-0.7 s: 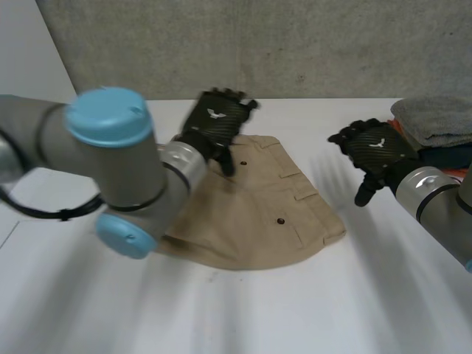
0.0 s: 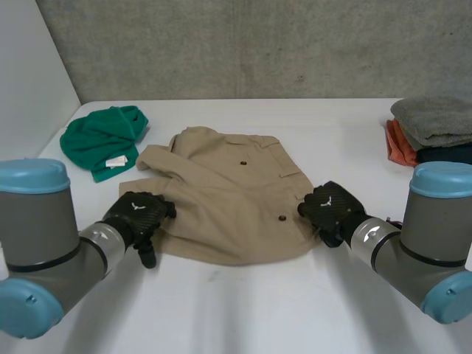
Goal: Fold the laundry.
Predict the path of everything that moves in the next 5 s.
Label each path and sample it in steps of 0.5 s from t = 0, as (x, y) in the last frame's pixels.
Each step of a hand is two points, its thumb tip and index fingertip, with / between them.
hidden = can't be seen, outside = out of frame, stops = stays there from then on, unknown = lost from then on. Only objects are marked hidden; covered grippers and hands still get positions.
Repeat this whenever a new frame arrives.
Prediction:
khaki shorts: (229, 198) (229, 198) (229, 198) (229, 197) (230, 197) (230, 196) (213, 93) (216, 136) (231, 200) (236, 203) (237, 198)
left robot hand: (150, 265)/(173, 215) (149, 258)/(169, 218) (147, 251)/(164, 221) (148, 248)/(165, 220) (149, 244)/(167, 220) (150, 240)/(169, 220) outside (137, 68)/(139, 52) (138, 90)/(144, 45) (141, 138)/(151, 81) (144, 194)/(158, 149)
right robot hand: (328, 243)/(301, 212) (329, 243)/(306, 213) (329, 243)/(311, 213) (331, 246)/(311, 215) (333, 250)/(312, 217) (335, 253)/(312, 218) outside (324, 106)/(318, 88) (331, 125)/(322, 80) (336, 158)/(326, 106) (338, 192)/(326, 157)

